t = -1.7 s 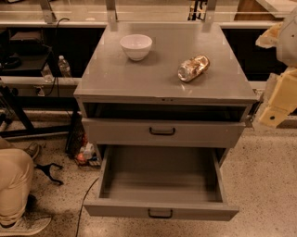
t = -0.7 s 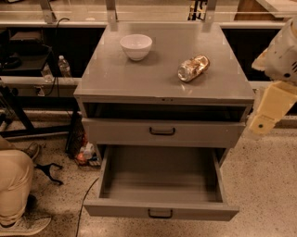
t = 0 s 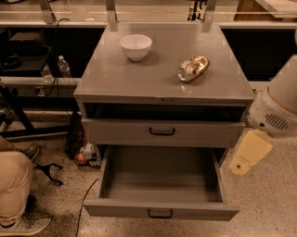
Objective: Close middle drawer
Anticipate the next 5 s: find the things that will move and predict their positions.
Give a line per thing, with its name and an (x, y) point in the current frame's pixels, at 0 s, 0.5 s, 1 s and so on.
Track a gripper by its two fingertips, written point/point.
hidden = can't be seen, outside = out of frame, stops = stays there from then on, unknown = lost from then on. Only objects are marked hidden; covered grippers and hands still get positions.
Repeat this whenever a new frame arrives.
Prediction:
robot gripper with yellow fingers: (231, 178)/(234, 167) (219, 204)/(219, 198) (215, 215)/(213, 209) (212, 219)/(210, 214) (205, 227)/(203, 223) (202, 230)/(200, 226) (199, 231)/(198, 227) (204, 229)/(202, 224) (205, 226)/(203, 221) (206, 224)/(204, 219) (207, 224)/(205, 218)

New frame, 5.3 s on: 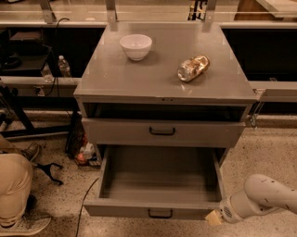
gray drawer with black handle: (161, 183) (161, 181) (161, 175) (161, 174) (161, 171) (161, 169) (161, 166) (161, 162) (161, 159) (161, 157) (161, 156)
robot gripper with yellow fingers: (208, 224)/(206, 218) (208, 220)/(205, 214) (205, 212)/(202, 206) (205, 210)/(202, 205) (203, 206)/(200, 200) (201, 200)/(199, 195) (199, 194)/(197, 189) (197, 189)/(195, 183) (194, 182)/(192, 177) (193, 178)/(191, 173) (195, 178)/(193, 173)

